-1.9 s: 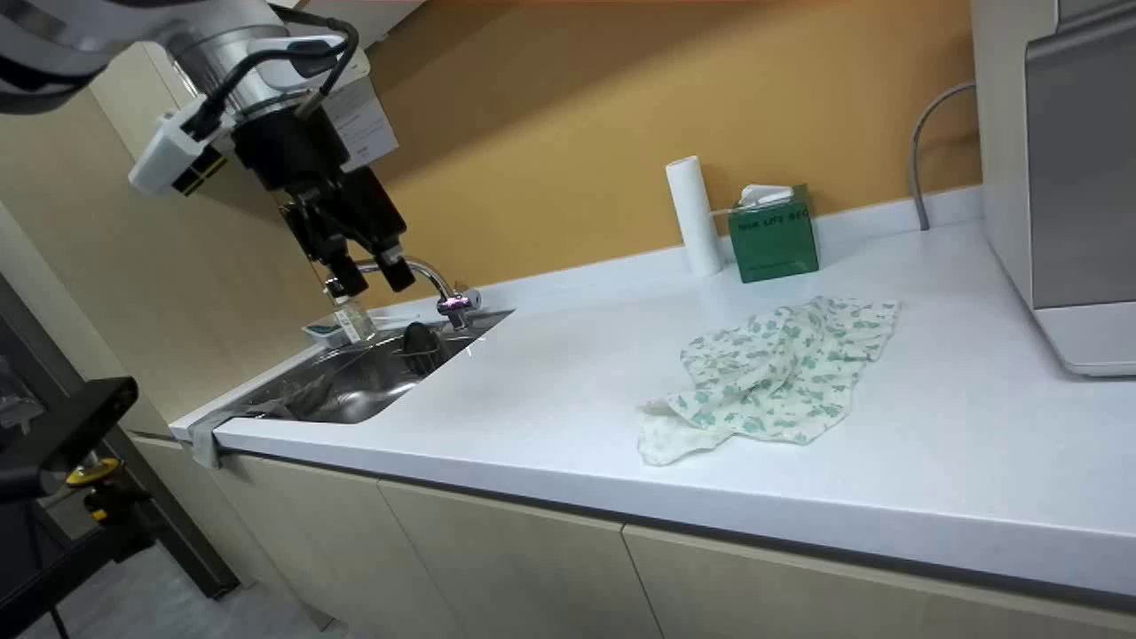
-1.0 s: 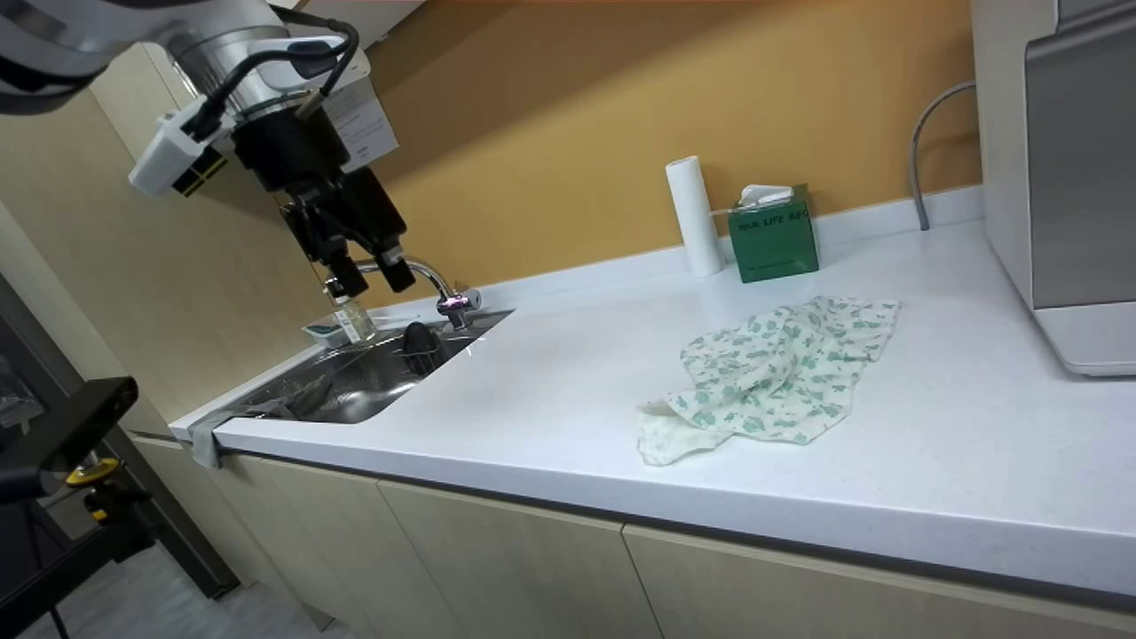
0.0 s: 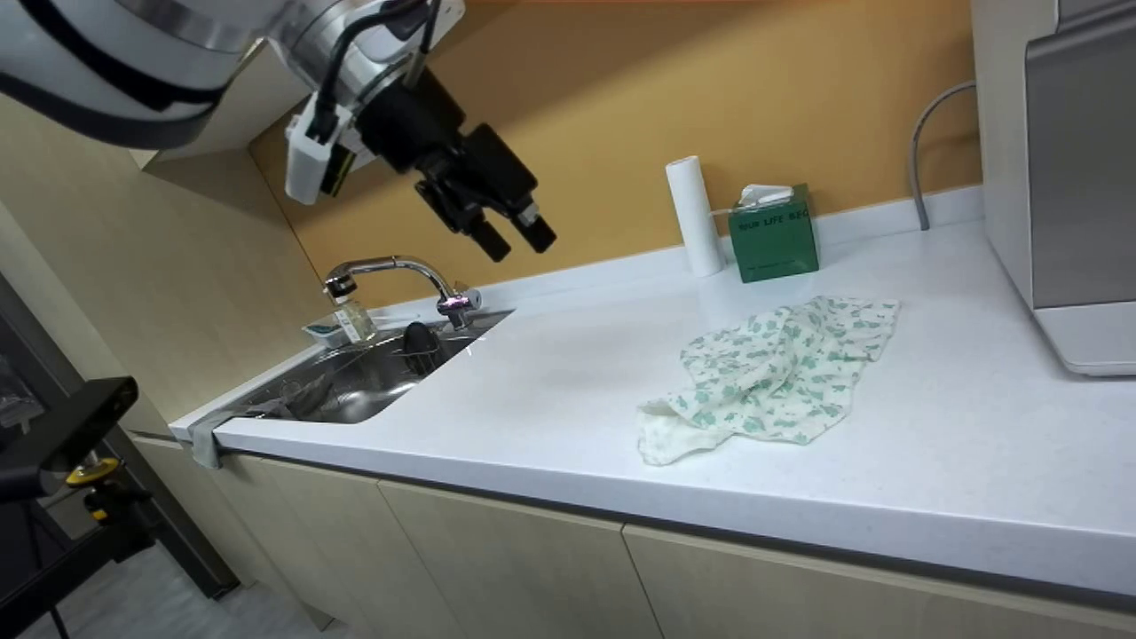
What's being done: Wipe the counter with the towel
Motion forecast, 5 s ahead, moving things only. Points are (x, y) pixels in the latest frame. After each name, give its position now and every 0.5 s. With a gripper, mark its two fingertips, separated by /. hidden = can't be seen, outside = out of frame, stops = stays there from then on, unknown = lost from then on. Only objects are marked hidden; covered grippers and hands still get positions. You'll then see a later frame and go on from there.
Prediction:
white towel with green print: (774, 376) (774, 376) (774, 376) (774, 376) (774, 376) (773, 376) (766, 376) (728, 378) (669, 380) (645, 404) (621, 428)
gripper: (545, 243)/(502, 254) (642, 287)/(602, 276) (651, 306)/(614, 288) (738, 337)/(684, 316) (790, 342)/(714, 332) (821, 346)/(743, 339) (812, 363)/(762, 357) (776, 357)/(766, 356) (693, 360)/(691, 360) (639, 375)/(637, 375) (652, 409)/(650, 408)

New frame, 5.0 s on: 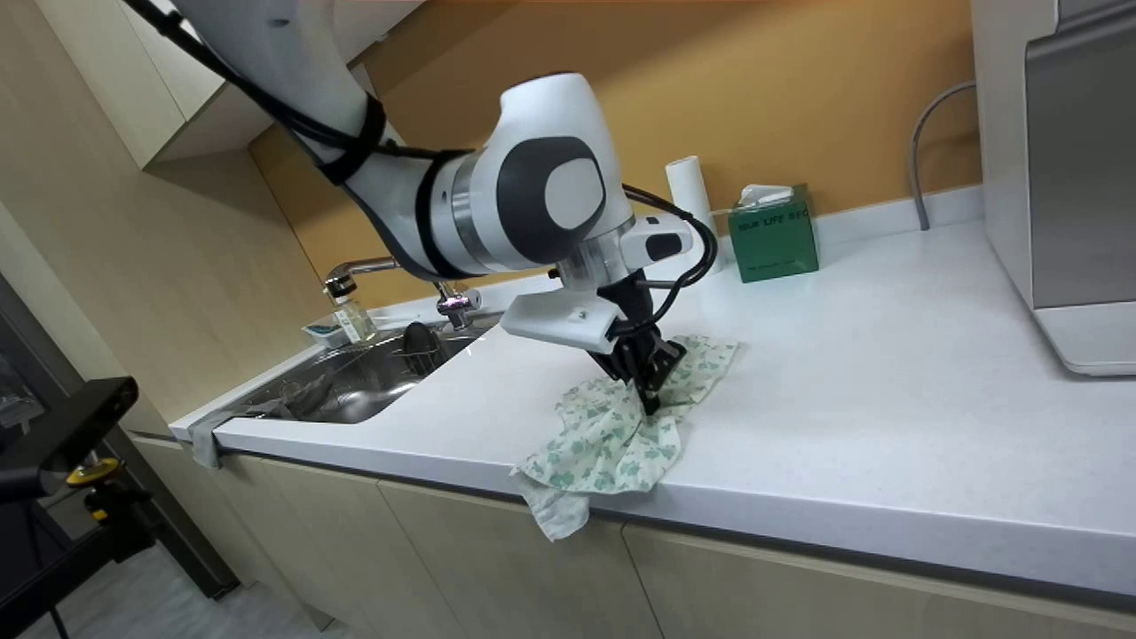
white towel with green print: (621, 428) (724, 455) (886, 465) (851, 394) (776, 360) (686, 354) (660, 373) (690, 401) (763, 400) (829, 397) (799, 357)
gripper: (652, 409)/(650, 408) (762, 434)/(759, 433) (926, 423)/(923, 421) (881, 363)/(879, 361) (804, 334)/(803, 333) (704, 342)/(703, 341) (683, 364)/(681, 363) (731, 403)/(730, 402) (840, 427)/(838, 425) (864, 389)/(862, 388) (831, 346)/(830, 345)

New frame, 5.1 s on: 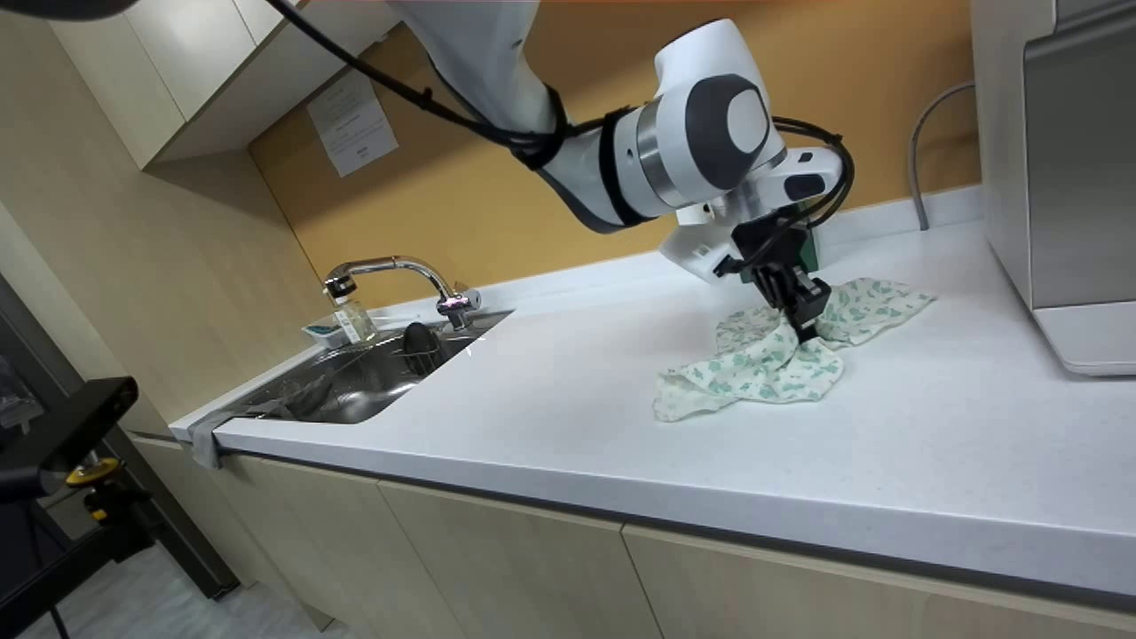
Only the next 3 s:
white towel with green print: (792, 346) (697, 349) (655, 367) (698, 391) (736, 409) (753, 410) (753, 410)
gripper: (811, 341)/(810, 340) (718, 343)/(717, 342) (682, 361)/(680, 360) (714, 395)/(713, 394) (776, 410)/(775, 409) (808, 412)/(781, 394) (808, 342)/(755, 322)

